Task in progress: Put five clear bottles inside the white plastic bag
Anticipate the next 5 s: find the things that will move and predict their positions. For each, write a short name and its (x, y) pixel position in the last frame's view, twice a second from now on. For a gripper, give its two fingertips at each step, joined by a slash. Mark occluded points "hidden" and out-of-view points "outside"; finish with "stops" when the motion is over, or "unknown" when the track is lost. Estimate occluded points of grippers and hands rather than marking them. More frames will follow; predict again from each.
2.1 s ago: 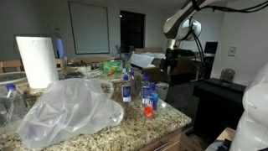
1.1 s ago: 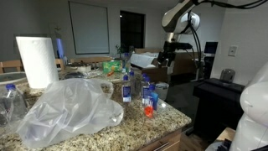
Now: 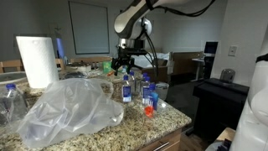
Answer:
clear bottle with blue cap: (126, 89) (126, 89) (126, 89) (126, 86) (124, 83) (116, 87) (105, 92) (95, 89) (81, 90) (68, 101) (65, 106)
white plastic bag: (70, 112) (70, 112) (70, 112) (70, 112) (70, 112) (70, 112) (69, 112) (63, 111) (55, 111) (53, 112) (51, 112)
gripper: (128, 74)/(116, 75) (130, 77)/(119, 79) (128, 79)/(122, 81) (127, 79)/(123, 80) (128, 69)/(123, 70) (120, 77)/(115, 77) (112, 83)/(106, 82) (106, 80)/(100, 78) (94, 81)/(89, 78) (81, 95)/(77, 91) (76, 100)/(70, 94)

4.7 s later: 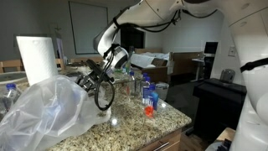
clear bottle with blue cap: (62, 105) (68, 107) (68, 111) stops
white plastic bag: (51, 112) (51, 112) (56, 112) (60, 113) stops
gripper: (76, 100)/(72, 95) (82, 99)/(73, 91) (95, 94)/(84, 84) (105, 84)/(92, 77) (120, 57)/(108, 55) (132, 58)/(122, 61) (138, 69)/(128, 72) (138, 73)/(127, 74) (136, 74)/(127, 74) (133, 75)/(129, 75) (132, 73)/(127, 73)

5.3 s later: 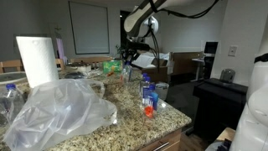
clear bottle with blue cap: (69, 112) (69, 112) (68, 112) (66, 114) (64, 117) (67, 122) (70, 124) (77, 125) stops
clear bottle with blue cap: (126, 74) (113, 80) (98, 90) (82, 99) (69, 108) (61, 116) (60, 121) (61, 123) stops
white plastic bag: (60, 113) (60, 113) (58, 113) (54, 113) (52, 113) (50, 113) (52, 114) (57, 116) stops
gripper: (130, 65)/(125, 65) (120, 69)/(115, 68) (107, 81)/(102, 79) (96, 88)/(91, 85) (80, 103)/(74, 99) (83, 105)/(71, 97) (94, 99)/(78, 89) (115, 82)/(102, 77) (134, 56)/(122, 55) (148, 57)/(137, 60) (154, 71)/(142, 74)

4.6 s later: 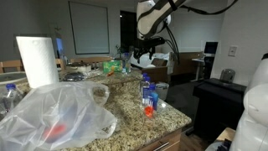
clear bottle with blue cap: (77, 125) (77, 125) (77, 125) (77, 125) (77, 125) (77, 125) (77, 125) (76, 125) (72, 126) (69, 127) (66, 128)
clear bottle with blue cap: (144, 87) (144, 87) (144, 87) (143, 87) (138, 86) (125, 83) (113, 81) (101, 82) (90, 88) (82, 94) (74, 99)
white plastic bag: (58, 117) (58, 117) (58, 117) (58, 117) (58, 117) (58, 117) (58, 117) (57, 116) (54, 115) (52, 115) (51, 115)
gripper: (150, 60)/(139, 63) (154, 73)/(142, 75) (153, 73)/(141, 72) (147, 77)/(137, 74) (144, 77)/(139, 76) (142, 73)/(138, 71) (124, 63)/(119, 60) (116, 77)/(111, 74) (106, 84)/(101, 80) (86, 93)/(81, 88) (70, 105)/(63, 99)

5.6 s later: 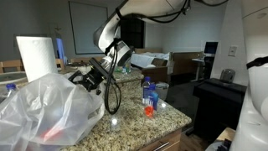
clear bottle with blue cap: (63, 130) (67, 130) (73, 131) stops
clear bottle with blue cap: (147, 91) (147, 91) (147, 91) (147, 91) (147, 91) (147, 91) (146, 91) (145, 91) (143, 90) (130, 78) (105, 84)
white plastic bag: (49, 115) (53, 115) (58, 118) stops
gripper: (78, 104)/(65, 93) (100, 95)/(86, 86) (124, 66)/(111, 61) (142, 49)/(131, 50) (153, 61)/(141, 64) (158, 76)/(144, 78) (155, 77)/(142, 76) (149, 82)/(141, 81) (148, 81)/(143, 80) (138, 70)/(133, 68) (116, 74)/(111, 71)

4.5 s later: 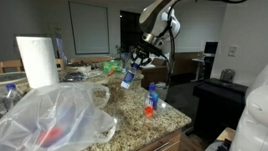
clear bottle with blue cap: (73, 131) (73, 131) (69, 131) (64, 132) hidden hidden hidden hidden hidden hidden hidden
clear bottle with blue cap: (56, 128) (56, 128) (53, 128) (50, 129) (45, 133) (41, 137) (38, 140) (39, 140) stops
clear bottle with blue cap: (129, 77) (103, 84) (87, 93) (73, 102) (71, 111) (69, 119) (67, 126) (69, 127) (71, 129) stops
white plastic bag: (58, 118) (57, 118) (54, 117) (50, 116) (49, 116) (49, 117) (49, 117) (52, 119) (55, 120) stops
gripper: (137, 69)/(132, 67) (115, 76)/(110, 72) (103, 88)/(98, 84) (89, 93)/(83, 88) (79, 101)/(73, 96) (72, 108)/(65, 102) (76, 109)/(61, 97) (84, 103)/(69, 90) (102, 90)/(88, 81) (125, 66)/(112, 61) (138, 58)/(126, 58)

